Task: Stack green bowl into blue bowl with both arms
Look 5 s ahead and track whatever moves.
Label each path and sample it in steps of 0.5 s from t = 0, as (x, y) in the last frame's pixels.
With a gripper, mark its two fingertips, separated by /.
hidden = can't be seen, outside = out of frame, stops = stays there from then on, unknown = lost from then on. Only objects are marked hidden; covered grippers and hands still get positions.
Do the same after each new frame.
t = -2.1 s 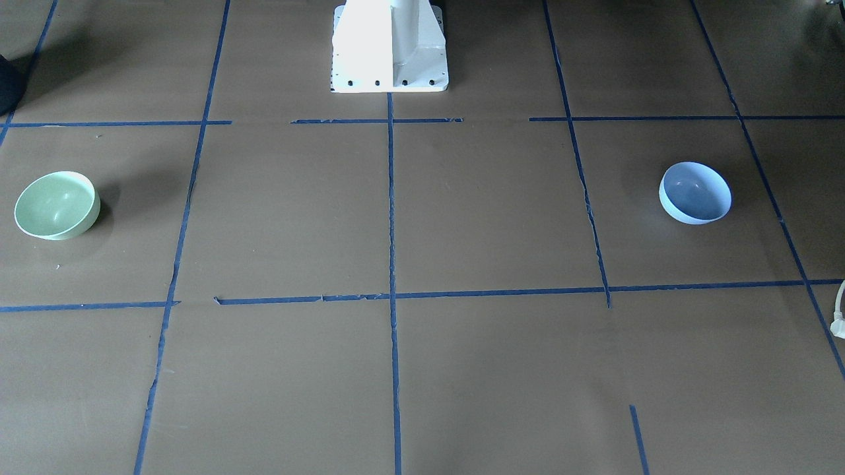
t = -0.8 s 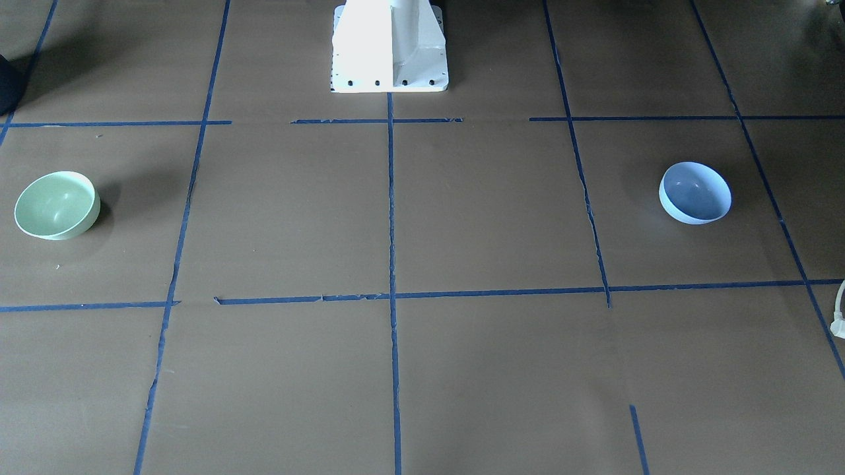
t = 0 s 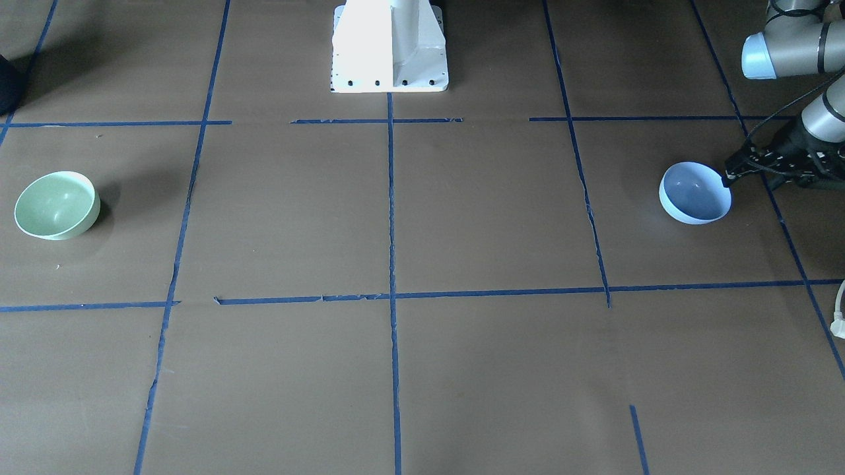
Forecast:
blue bowl: (695, 193) (687, 195) (679, 198) (651, 204) (516, 209) (422, 205) (404, 209) (396, 211) stops
robot's left gripper: (767, 189)/(724, 186) (745, 197)/(706, 197) (718, 201)/(712, 201) (671, 213)/(669, 213) (519, 206)/(517, 206) (433, 205)/(431, 205) (423, 210)/(420, 210) (465, 199)/(428, 199) (676, 218)/(622, 207) outside/(837, 173) outside

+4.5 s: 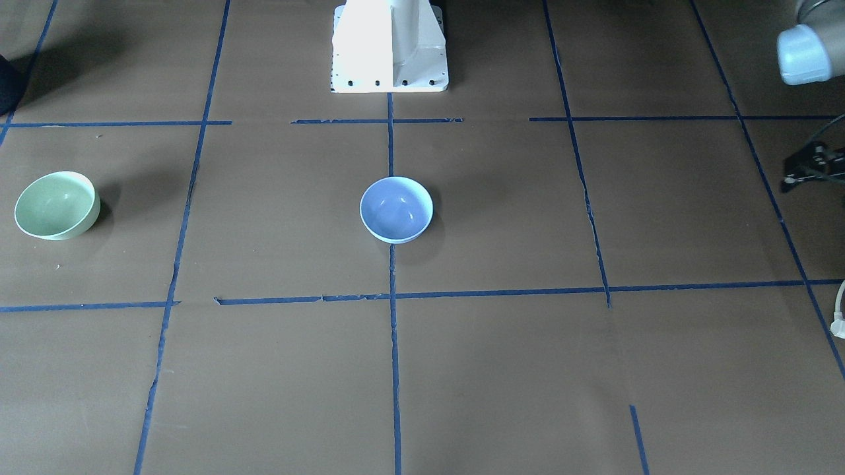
green bowl: (57, 206) (57, 206) (57, 206) (59, 205) (81, 200) (238, 198) (351, 193) (387, 190) (400, 198) stops
robot's left gripper: outside/(836, 174) outside stops
robot's right gripper: outside outside (51, 201)/(8, 206) (51, 207)/(41, 208) (70, 209)/(68, 210) (222, 211)/(219, 211) (345, 183)/(343, 182) (369, 184)/(367, 183) (371, 191)/(368, 190) (384, 192)/(362, 187) (359, 208)/(312, 199)

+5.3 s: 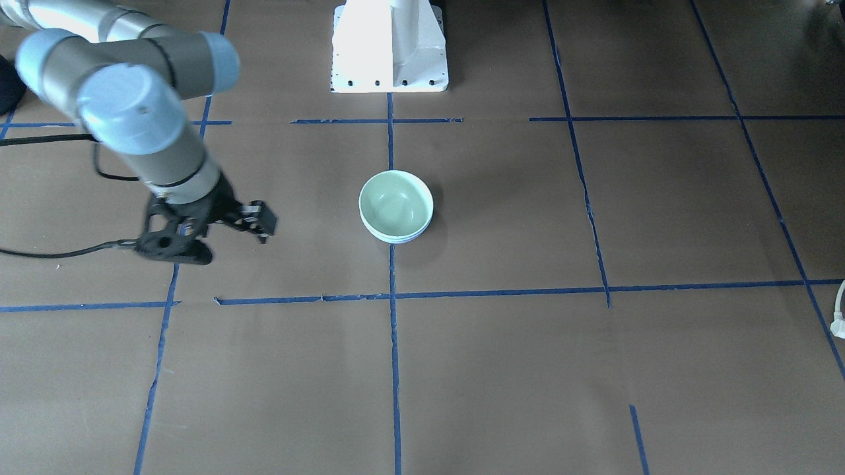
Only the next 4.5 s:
robot's right gripper: (253, 238)/(198, 234) (16, 244)/outside outside outside outside stops

